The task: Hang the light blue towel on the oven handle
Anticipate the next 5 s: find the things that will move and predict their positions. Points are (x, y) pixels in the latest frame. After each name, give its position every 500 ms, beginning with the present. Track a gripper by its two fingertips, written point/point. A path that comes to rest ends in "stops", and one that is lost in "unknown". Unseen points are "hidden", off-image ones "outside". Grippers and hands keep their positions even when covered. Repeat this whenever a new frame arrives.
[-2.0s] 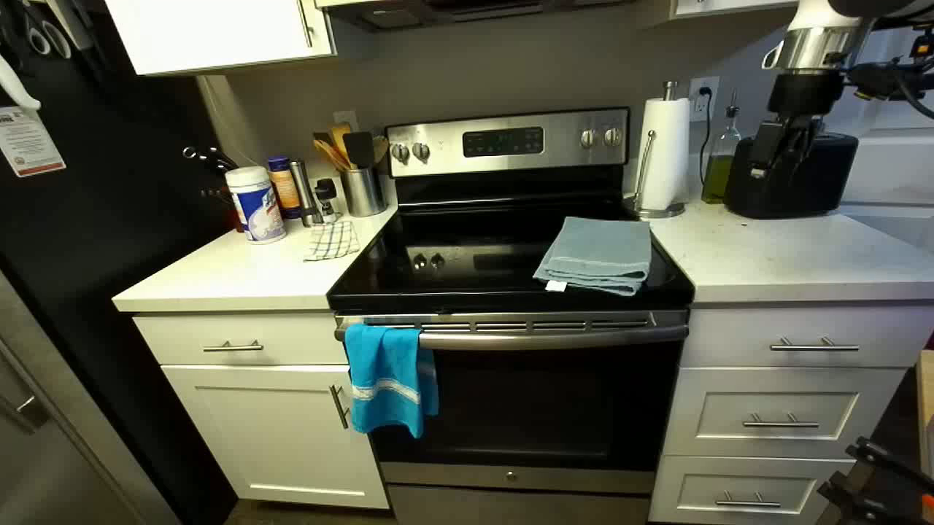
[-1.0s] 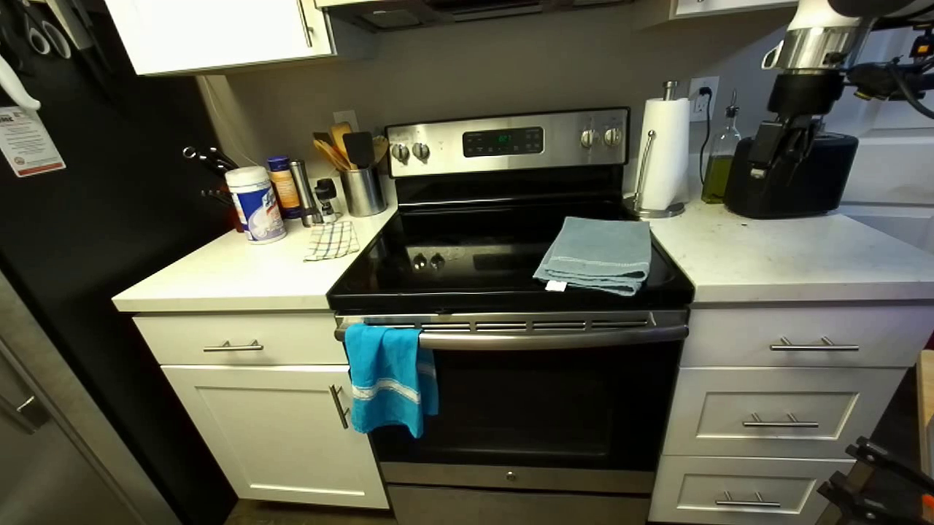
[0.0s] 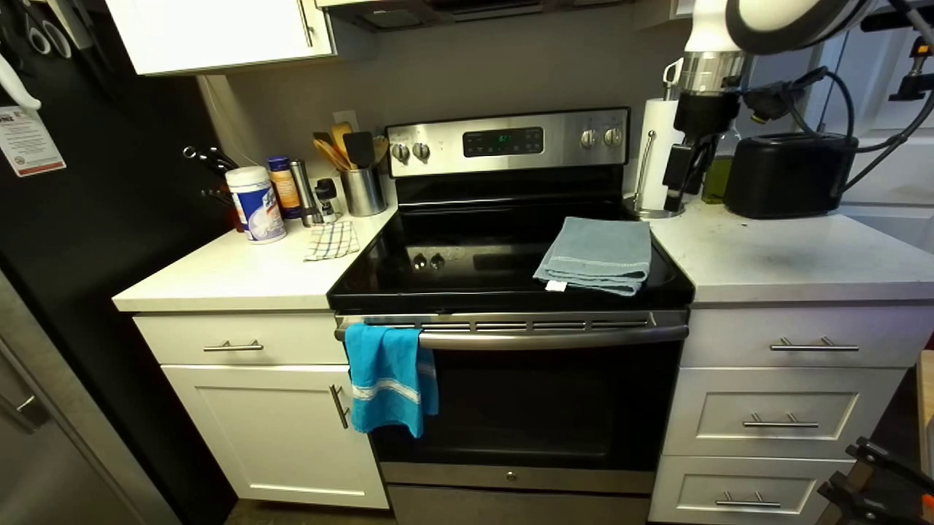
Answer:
gripper: (690, 194)/(671, 210) (668, 217)/(652, 242) (651, 225)/(637, 256) (626, 238)/(611, 270) (609, 233)/(593, 267) (607, 229)/(591, 263) (614, 231)/(596, 265) (611, 246)/(595, 282) (606, 241)/(591, 277) (609, 232)/(593, 267) (585, 241)/(572, 274)

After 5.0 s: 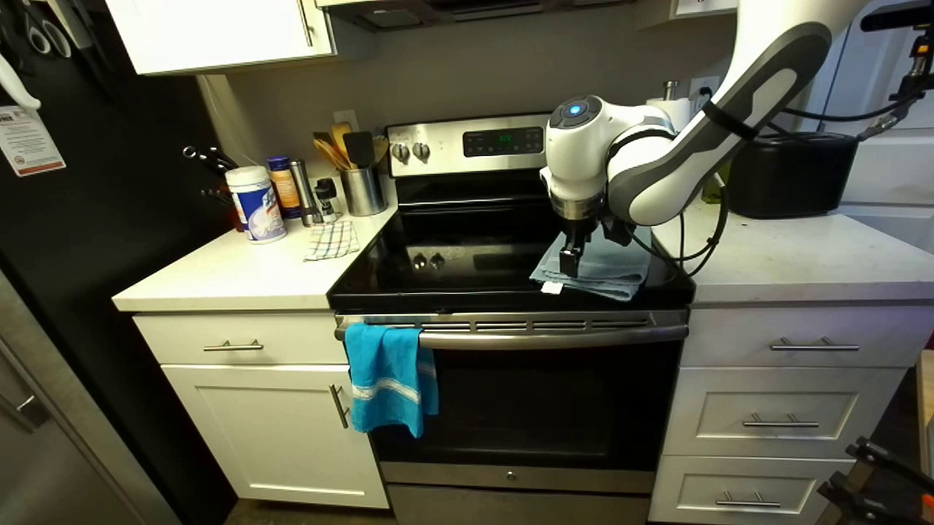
gripper: (585, 241)/(572, 274) (586, 250)/(576, 280) (594, 249)/(584, 279) (596, 251)/(585, 280) (601, 252)/(591, 281) (610, 243)/(600, 273) (612, 236)/(603, 268) (609, 246)/(604, 264) (606, 253)/(605, 256) (605, 244)/(605, 246) (611, 207)/(610, 209)

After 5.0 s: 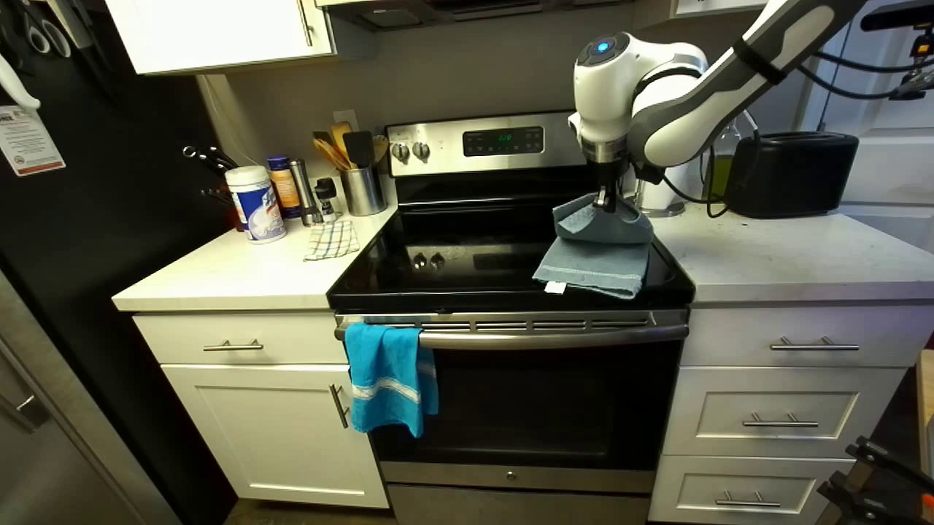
light blue towel: (597, 245) (603, 225) (603, 211) (598, 210) (601, 202) (612, 189) (624, 174) (633, 159) (638, 144) (655, 120) (667, 128)
gripper: (611, 207)/(610, 209) (621, 160)/(620, 162) (616, 140)/(615, 142) (602, 139)/(601, 142) (609, 129)/(608, 131) (627, 111)/(627, 113) (644, 93)/(644, 96) (650, 68)/(650, 71) (654, 42)/(654, 45) outside outside

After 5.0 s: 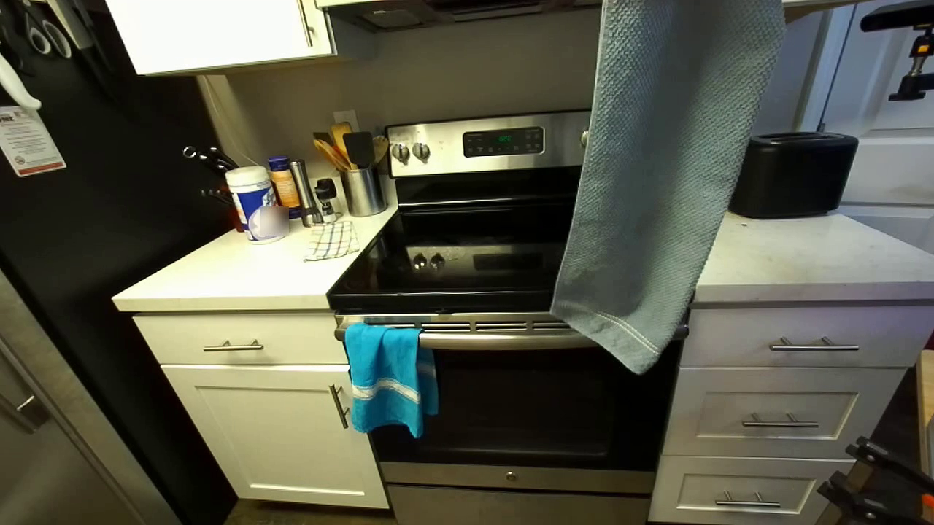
light blue towel: (667, 128) (674, 126) (682, 123) (682, 124) (660, 125) (636, 120) (626, 124) (610, 149) (602, 151) (596, 153) (585, 149)
gripper: outside outside outside outside outside outside outside outside (610, 15)/(610, 17) outside outside

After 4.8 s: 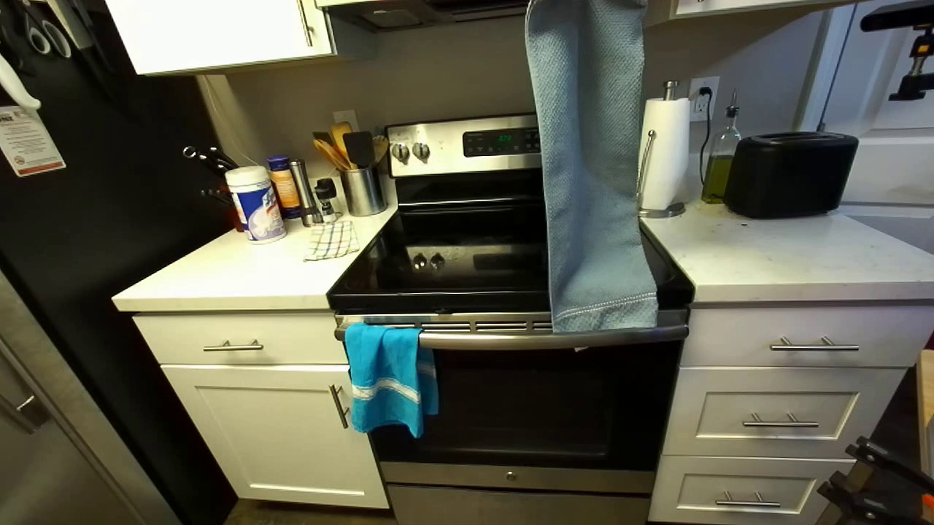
light blue towel: (591, 152) (577, 145) (556, 149) (560, 187) (565, 226) (569, 261) (561, 285) (550, 312) (546, 347) (542, 372) (538, 382)
gripper: outside outside outside (568, 18)/(567, 20) (575, 88)/(575, 90) (577, 132)/(577, 134) (564, 166)/(565, 168) (547, 213)/(548, 216) (554, 290)/(556, 293) (552, 352)/(554, 355) (541, 372)/(544, 375)

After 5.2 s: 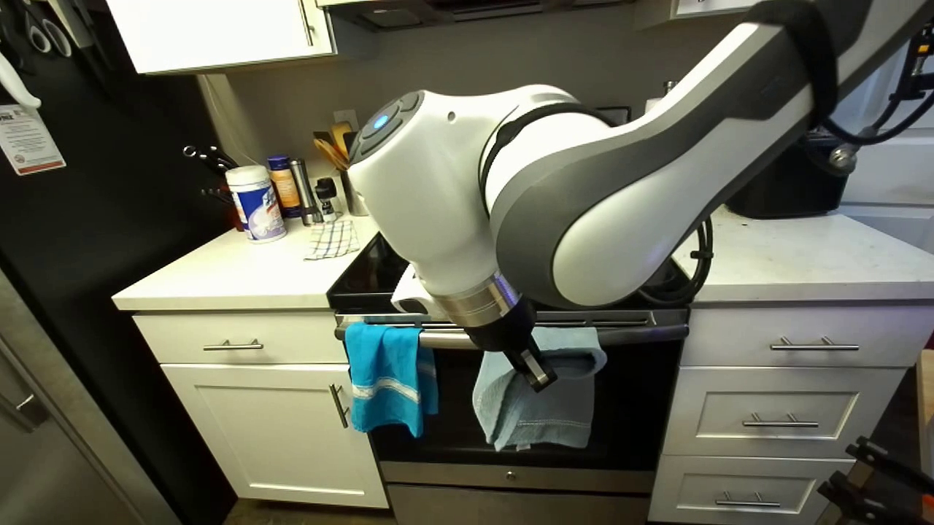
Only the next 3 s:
gripper: (536, 376)/(539, 380) (537, 394)/(540, 398) (543, 395)/(558, 420) (527, 360)/(554, 413) (533, 305)/(551, 355) (534, 287)/(545, 334) (533, 285)/(543, 332)

